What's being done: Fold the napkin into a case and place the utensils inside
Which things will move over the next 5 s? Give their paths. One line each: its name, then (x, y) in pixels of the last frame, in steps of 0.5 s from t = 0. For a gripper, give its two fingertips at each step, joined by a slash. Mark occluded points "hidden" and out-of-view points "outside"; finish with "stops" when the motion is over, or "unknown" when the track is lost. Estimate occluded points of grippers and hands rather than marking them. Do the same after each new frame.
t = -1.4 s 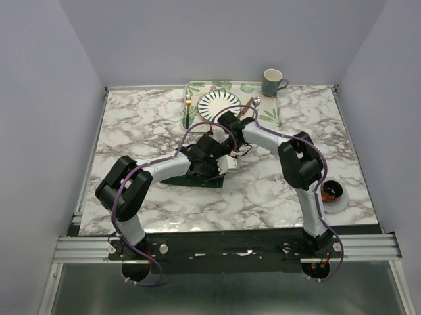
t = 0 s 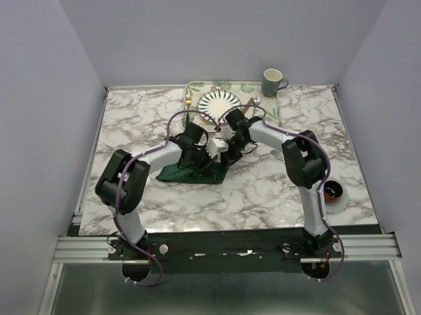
dark green napkin: (194, 173) (194, 172) (194, 172) (194, 171) (196, 170) (197, 170) (198, 171) (201, 172) (204, 171) stops
robot's left gripper: (211, 175)/(211, 175) (212, 179)/(212, 179) (215, 174)/(215, 174) (217, 171)/(217, 171) (220, 167)/(220, 167) (219, 166)/(220, 166) (206, 173)/(209, 172) (212, 174)/(212, 174) stops
robot's right gripper: (221, 170)/(221, 170) (220, 171)/(220, 171) (221, 169)/(221, 169) (222, 165)/(222, 165) (223, 165)/(223, 165) (225, 165)/(225, 165) (227, 164)/(227, 164) (227, 164)/(227, 164) (227, 162)/(230, 161) (229, 150)/(234, 148) (226, 145)/(229, 145)

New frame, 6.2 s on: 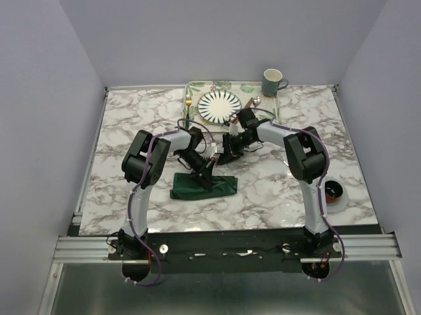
dark green napkin: (203, 186) (204, 185) (204, 183) (205, 181) (206, 182) (206, 181) (207, 181) (209, 182) stops
robot's left gripper: (211, 191)/(211, 191) (211, 190)/(211, 190) (212, 185)/(212, 185) (213, 184)/(213, 184) (215, 183)/(215, 183) (214, 184)/(214, 184) (215, 184)/(215, 184) (217, 183)/(217, 183) (219, 180)/(219, 180) stops
robot's right gripper: (218, 163)/(220, 164) (214, 170)/(216, 171) (213, 172)/(215, 173) (214, 172)/(216, 173) (215, 172)/(216, 173) (215, 173)/(216, 173) (215, 173)/(216, 174) (215, 169)/(217, 170) (216, 172)/(217, 173) stops

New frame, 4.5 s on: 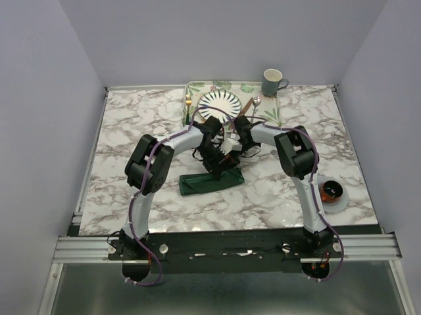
robot's left gripper: (220, 180)/(220, 180) (221, 181)/(221, 181) (220, 180)/(220, 180) (220, 182)/(220, 182) (220, 182)/(220, 182) (221, 182)/(221, 182) (223, 180)/(223, 180) (215, 172)/(217, 174) (210, 173)/(211, 175) (211, 176)/(211, 176) (215, 175)/(215, 175)
robot's right gripper: (216, 173)/(217, 174) (216, 174)/(217, 175) (216, 175)/(217, 175) (218, 168)/(222, 170) (225, 167)/(228, 167) (229, 173)/(231, 173) (229, 174)/(229, 174) (228, 175)/(228, 175) (229, 175)/(229, 175) (228, 174)/(229, 174) (225, 172)/(227, 172)

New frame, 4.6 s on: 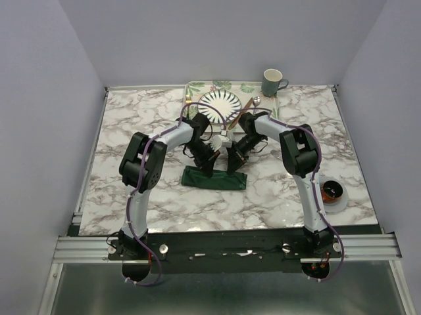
dark green napkin: (214, 179) (216, 179) (218, 179) (218, 179) (218, 179) (219, 179) (220, 178) (222, 177) (222, 175) stops
robot's left gripper: (212, 177)/(212, 177) (216, 174)/(216, 174) (218, 175)/(218, 175) (214, 166)/(216, 168) (209, 177)/(209, 177) (212, 177)/(212, 177) (214, 173)/(214, 173) (216, 172)/(216, 172) (214, 166)/(214, 166) (210, 163)/(211, 163) (216, 169)/(216, 169)
robot's right gripper: (227, 174)/(229, 173) (225, 173)/(227, 173) (224, 175)/(224, 175) (224, 175)/(224, 175) (224, 175)/(224, 175) (225, 171)/(229, 171) (240, 168)/(243, 167) (242, 180)/(247, 175) (245, 178)/(246, 177) (246, 173)/(246, 173) (240, 171)/(245, 165)

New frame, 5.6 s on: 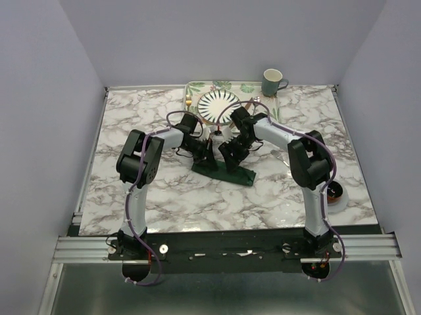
dark green napkin: (224, 172) (225, 173) (226, 173) (227, 174) (227, 174) (227, 173) (229, 169) (230, 165) (228, 165) (225, 165) (221, 176)
robot's left gripper: (218, 169)/(218, 169) (220, 169)/(220, 169) (221, 170)/(221, 170) (221, 170)/(221, 170) (221, 170)/(221, 170) (221, 170)/(221, 170) (221, 170)/(222, 170) (205, 143)/(207, 143) (191, 143)/(193, 143) (184, 147)/(186, 147) (183, 153)/(185, 153)
robot's right gripper: (228, 172)/(234, 166) (227, 172)/(231, 167) (226, 166)/(232, 162) (225, 167)/(230, 165) (228, 164)/(234, 162) (235, 173)/(239, 171) (236, 173)/(236, 173) (240, 162)/(240, 162) (237, 153)/(237, 153) (233, 164)/(233, 164) (228, 183)/(229, 177)

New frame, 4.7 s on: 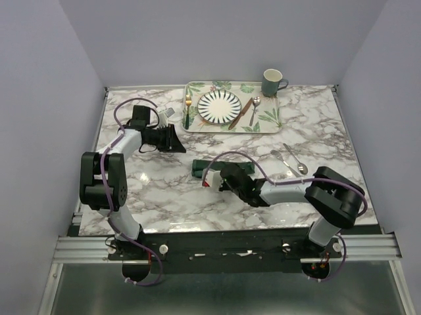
dark green napkin: (223, 169) (220, 178) (220, 179) (221, 179) (222, 181) (221, 181) (222, 179) (222, 180) (216, 185) stops
robot's left gripper: (183, 150)/(186, 150) (183, 154)/(185, 154) (193, 163)/(194, 164) (199, 174)/(199, 174) (199, 183)/(200, 183) (197, 179)/(197, 180) (190, 179)/(191, 181) (197, 177)/(198, 178) (201, 175)/(202, 176) (199, 182)/(201, 184) (182, 128)/(188, 133)
robot's right gripper: (231, 171)/(231, 171) (227, 188)/(229, 175) (229, 180)/(233, 165) (245, 169)/(248, 164) (247, 180)/(248, 177) (245, 189)/(247, 183) (244, 177)/(250, 167) (245, 187)/(250, 178) (232, 214)/(235, 206) (225, 214)/(229, 206) (259, 157)/(268, 147)

